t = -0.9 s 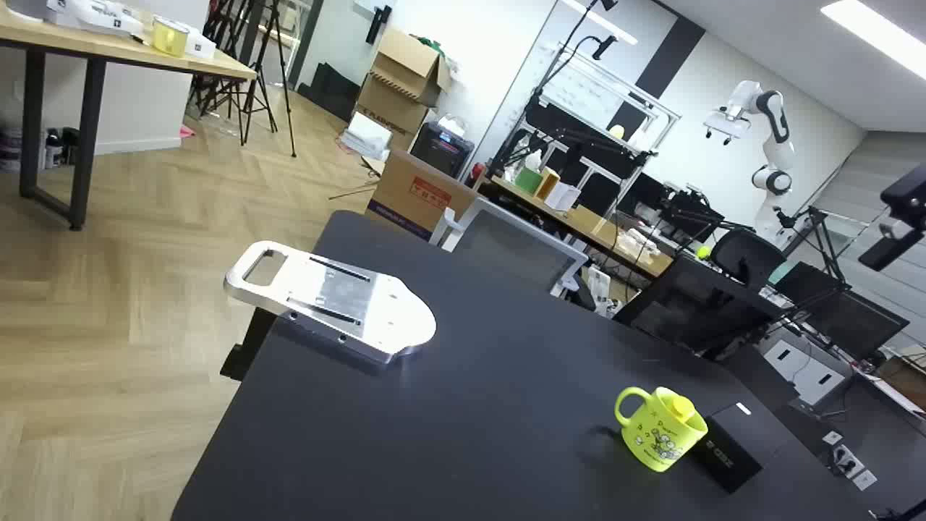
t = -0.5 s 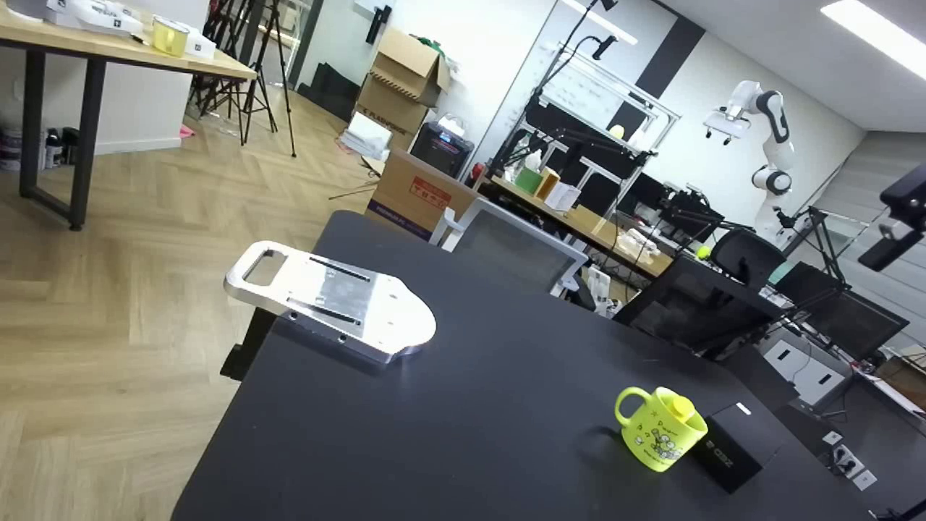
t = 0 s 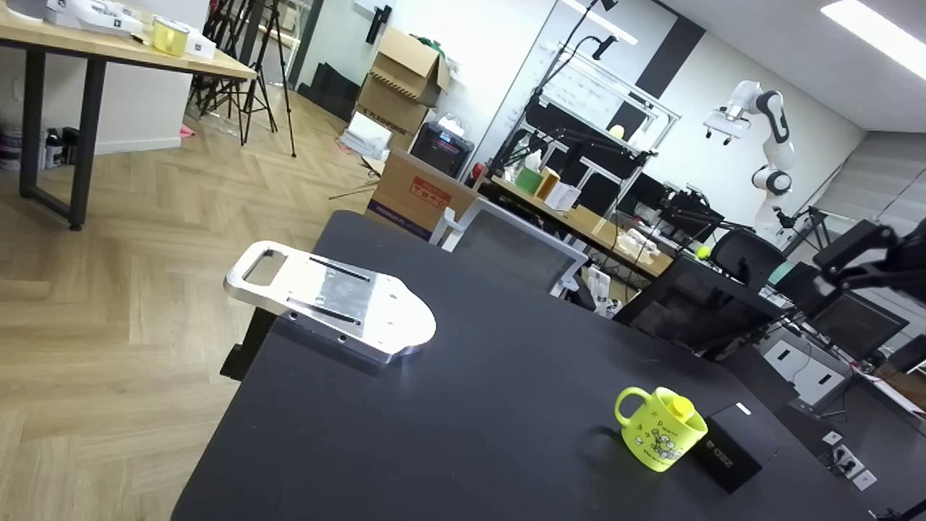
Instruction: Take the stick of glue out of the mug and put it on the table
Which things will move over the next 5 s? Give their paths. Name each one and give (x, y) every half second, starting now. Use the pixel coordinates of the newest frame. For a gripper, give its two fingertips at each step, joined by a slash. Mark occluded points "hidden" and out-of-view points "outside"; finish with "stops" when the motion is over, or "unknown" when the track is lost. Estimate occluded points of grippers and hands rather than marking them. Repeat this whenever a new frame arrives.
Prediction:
green and yellow glue stick: (660, 431) (660, 431) (660, 431) (660, 431) (659, 427) (670, 399) (670, 349) (619, 353) (551, 378) (484, 403) (465, 423)
gripper: (896, 357)/(813, 310) (795, 412)/(731, 371) (753, 424)/(698, 384) (707, 420)/(665, 388) (684, 415)/(664, 400) (698, 391)/(678, 377) (717, 332)/(696, 318) (625, 317)/(606, 302) (536, 335)/(514, 321) (511, 377)/(487, 370) (502, 399)/(477, 395)

